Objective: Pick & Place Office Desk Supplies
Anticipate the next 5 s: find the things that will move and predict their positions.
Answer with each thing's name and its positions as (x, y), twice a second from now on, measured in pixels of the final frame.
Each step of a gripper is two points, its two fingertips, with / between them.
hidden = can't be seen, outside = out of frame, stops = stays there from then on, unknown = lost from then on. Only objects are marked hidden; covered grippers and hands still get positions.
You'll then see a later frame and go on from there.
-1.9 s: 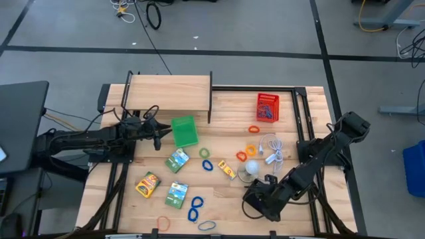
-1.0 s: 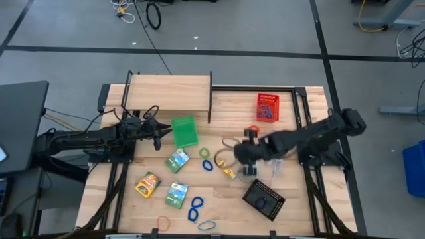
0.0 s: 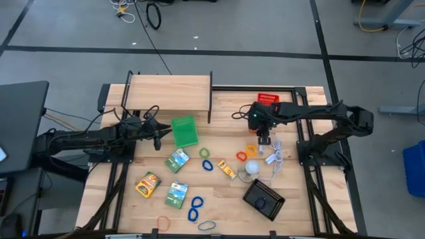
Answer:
red hair tie: (254, 129) (254, 129) (254, 129) (253, 129) (248, 126) (247, 125) (253, 157) (262, 187) (262, 194) stops
robot's right gripper: (256, 133)/(255, 127) (255, 132)/(255, 126) (256, 135)/(255, 130) (255, 132)/(255, 132) (250, 129)/(250, 129) (249, 129)/(249, 129) (257, 161)/(257, 161) (267, 190)/(267, 190) (266, 199)/(266, 198) (262, 206)/(261, 200) (246, 182)/(245, 175)

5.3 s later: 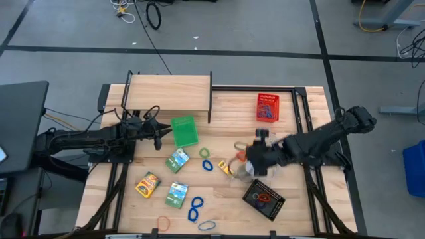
yellow hair tie: hidden hidden (251, 150) (251, 150) (250, 149) (249, 143) (247, 136) (252, 153) (257, 186) (260, 203) hidden
robot's left gripper: (171, 127)/(172, 130) (171, 127)/(172, 130) (171, 127)/(172, 130) (171, 127)/(172, 130) (171, 127)/(172, 130) (171, 127)/(172, 130) (171, 127)/(172, 130) (171, 127)/(172, 130) (171, 127)/(172, 131) (175, 132)/(175, 136) (183, 139)/(182, 147)
robot's right gripper: (248, 153)/(248, 147) (257, 137)/(257, 130) (254, 143)/(254, 138) (251, 148)/(251, 143) (250, 147)/(250, 145) (251, 139)/(251, 139) (248, 129)/(248, 129) (250, 152)/(250, 152) (259, 188)/(259, 187) (261, 199)/(261, 198) (263, 200)/(262, 191)

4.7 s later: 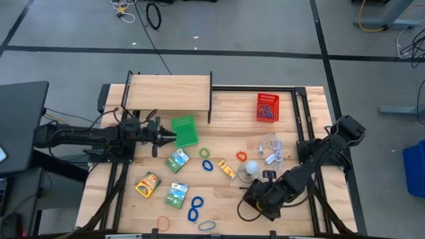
green hair tie: (205, 153) (205, 153) (205, 153) hidden hidden hidden hidden hidden hidden (220, 169) (223, 172)
robot's left gripper: (177, 136)/(177, 140) (192, 144)/(190, 155) (203, 153)/(200, 163) (202, 152)/(198, 161) (204, 149)/(200, 157) (205, 153)/(201, 160) (208, 151)/(205, 156) (210, 151)/(210, 151) (213, 156)/(213, 156) (216, 173)/(216, 173) (219, 177)/(219, 177)
robot's right gripper: (263, 200)/(262, 195) (262, 199)/(261, 191) (262, 203)/(262, 195) (258, 209)/(256, 202) (257, 208)/(255, 201) (257, 208)/(255, 201) (256, 207)/(254, 200) (256, 207)/(254, 200) (246, 194)/(245, 188) (237, 187)/(236, 180) (224, 185)/(222, 173)

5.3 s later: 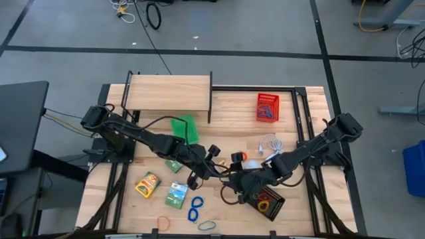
green hair tie: (224, 174) (225, 175) (232, 181) (241, 188) (249, 196) (252, 197) stops
blue hair tie: hidden hidden hidden hidden (207, 165) hidden hidden hidden hidden hidden (220, 175)
robot's left gripper: (221, 176)/(221, 176) (221, 178)/(221, 178) (221, 171)/(218, 176) (210, 166)/(207, 171) (205, 167)/(202, 173) (208, 165)/(203, 174) (208, 165)/(204, 171) (209, 164)/(208, 164) (209, 170)/(209, 170) (215, 176)/(215, 176) (218, 177)/(218, 178)
robot's right gripper: (223, 184)/(221, 173) (222, 178)/(222, 177) (229, 184)/(229, 183) (254, 194)/(254, 194) (264, 200)/(264, 195) (267, 204)/(266, 195) (267, 204)/(266, 196) (266, 205)/(265, 196) (254, 210)/(252, 200) (234, 189)/(233, 179) (225, 183)/(223, 171)

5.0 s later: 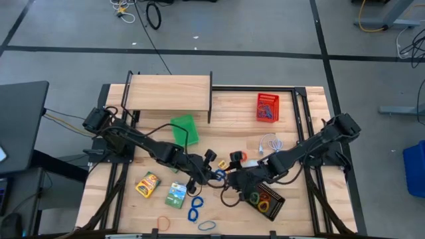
blue hair tie: (220, 175) (221, 175) (226, 182) hidden hidden (256, 204) stops
robot's left gripper: (218, 177)/(218, 178) (219, 178)/(219, 178) (219, 178)/(217, 181) (217, 170)/(213, 177) (222, 158)/(219, 165) (228, 156)/(223, 165) (233, 156)/(226, 162) (241, 155)/(233, 159) (243, 154)/(235, 159) (243, 155)/(236, 158) (235, 158)/(233, 158)
robot's right gripper: (225, 183)/(223, 171) (222, 174)/(222, 171) (228, 182)/(227, 182) (245, 193)/(245, 193) (265, 200)/(265, 199) (268, 207)/(267, 196) (270, 207)/(269, 196) (273, 209)/(273, 198) stops

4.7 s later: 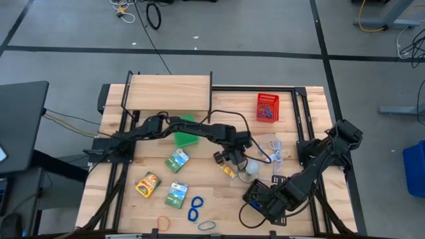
orange-red hair tie: (242, 156) (240, 157) (238, 159) hidden hidden (229, 169) (226, 181) (226, 181) (229, 174) (229, 175) (231, 178)
small white bulb lamp: (249, 171) (248, 175) (247, 179) (246, 181) (246, 181) (246, 181) (246, 181) (246, 181) (246, 181) hidden (246, 181)
robot's left gripper: (239, 156)/(233, 159) (233, 158)/(232, 158) (228, 159)/(228, 159) (230, 149)/(230, 149) (231, 150)/(231, 150) (225, 169)/(224, 169) (222, 179)/(222, 180) (223, 180)/(223, 180) (226, 173)/(225, 173) stops
robot's right gripper: (273, 210)/(274, 199) (274, 210)/(274, 199) (272, 209)/(272, 199) (269, 207)/(269, 197) (263, 203)/(263, 192) (251, 195)/(250, 185) (239, 185)/(240, 176) (232, 183)/(233, 174) (230, 188)/(230, 179) (227, 178)/(227, 173) (228, 178)/(228, 177)

